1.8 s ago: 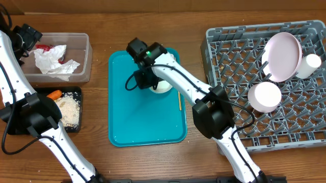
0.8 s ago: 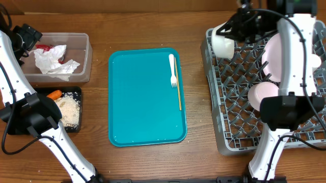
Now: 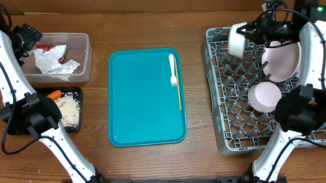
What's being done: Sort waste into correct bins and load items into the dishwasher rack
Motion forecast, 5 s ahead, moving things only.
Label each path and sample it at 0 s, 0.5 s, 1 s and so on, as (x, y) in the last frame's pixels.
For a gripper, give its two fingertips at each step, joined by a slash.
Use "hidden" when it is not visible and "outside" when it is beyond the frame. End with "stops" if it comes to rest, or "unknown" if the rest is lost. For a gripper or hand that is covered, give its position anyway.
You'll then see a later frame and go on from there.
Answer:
white bowl: (237, 40) (231, 43) (227, 45) (226, 47) (226, 47) (226, 48) (227, 48) (229, 49) (224, 45) (228, 42) (236, 51)
robot's right gripper: (237, 32)/(237, 32) (231, 36)/(232, 36) (232, 37)/(233, 38) (236, 39)/(237, 41) (222, 40)/(238, 46) (207, 44)/(225, 45) (214, 49)/(219, 49) (220, 40)/(220, 40) (226, 33)/(226, 34) (233, 36)/(233, 36) (245, 39)/(246, 43)

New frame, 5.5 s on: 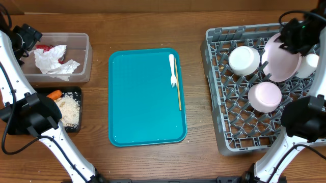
robot's right gripper: (276, 41)/(280, 46) (245, 43)/(251, 45) (248, 52)/(251, 54) (242, 53)/(242, 53) (250, 56)/(250, 56) (252, 60)/(252, 60) (186, 48)/(209, 51) (155, 69)/(177, 66) (156, 64)/(178, 62) (155, 70)/(176, 68) (155, 74)/(175, 72)

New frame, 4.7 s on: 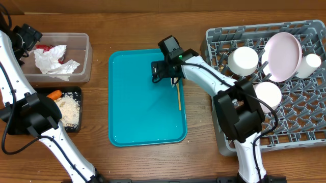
white plastic fork: (173, 71) (170, 71) (168, 71) (175, 71) (190, 70) (215, 65) (214, 68) stops
robot's right gripper: (155, 73)/(176, 71) (157, 74)/(173, 73) (166, 75)/(171, 75) (168, 77)/(169, 77) (209, 54)/(209, 54) (214, 58)/(224, 58) (189, 62)/(200, 63) (166, 82)/(177, 82) (169, 85)/(180, 84) (168, 86)/(178, 85) (171, 86)/(171, 86)

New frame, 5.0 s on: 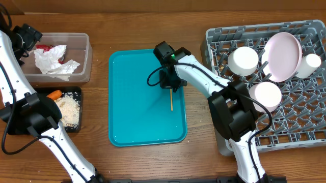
wooden chopstick: (171, 84) (200, 55) (217, 61) (221, 71) stops
robot's right gripper: (171, 86)/(171, 86) (185, 68)/(185, 68) (227, 51)/(231, 51) (223, 68)/(234, 71) (231, 104)/(252, 112) (228, 105)/(247, 123) (223, 99)/(241, 107) (225, 105)/(246, 104) (231, 104)/(254, 103) (233, 103)/(260, 102) (234, 103)/(260, 102)

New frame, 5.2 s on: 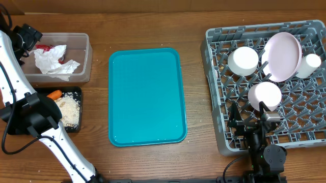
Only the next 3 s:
robot's left gripper: (24, 62)/(39, 41) (58, 72)/(78, 53) (93, 94)/(120, 86) (90, 103)/(115, 100) (80, 110)/(106, 106) stops

